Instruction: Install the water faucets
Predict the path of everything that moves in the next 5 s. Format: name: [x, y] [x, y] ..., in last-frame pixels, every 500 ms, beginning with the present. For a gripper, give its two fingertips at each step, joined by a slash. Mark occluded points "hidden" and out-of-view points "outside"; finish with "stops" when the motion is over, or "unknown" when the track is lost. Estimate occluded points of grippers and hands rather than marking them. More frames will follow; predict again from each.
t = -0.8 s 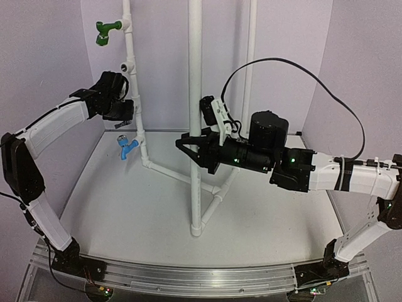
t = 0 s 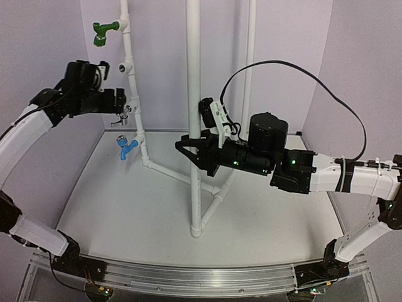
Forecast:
left gripper: [125, 98]/[115, 99] [108, 109]/[100, 128] [115, 107]/[112, 127] [126, 107]/[123, 125] [127, 109]/[124, 124] [129, 110]/[122, 118] [128, 110]/[122, 115] [132, 110]/[122, 110] [131, 102]/[113, 101] [108, 94]/[96, 103] [121, 103]/[111, 115]

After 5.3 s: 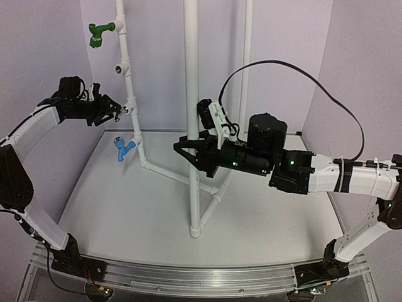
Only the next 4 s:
left gripper: [121, 107]/[114, 116] [124, 109]/[119, 113] [127, 109]/[122, 112] [127, 110]/[121, 111] [127, 111]/[120, 111] [121, 95]/[111, 97] [110, 90]/[98, 94] [98, 87]/[85, 92] [84, 81]/[72, 87]
right gripper: [173, 147]/[179, 139] [173, 146]/[178, 138] [174, 145]/[180, 137] [174, 146]/[179, 139] [173, 148]/[179, 140] [176, 146]/[183, 139] [212, 140]/[218, 136] [251, 133]/[256, 133] [275, 117]/[280, 116]

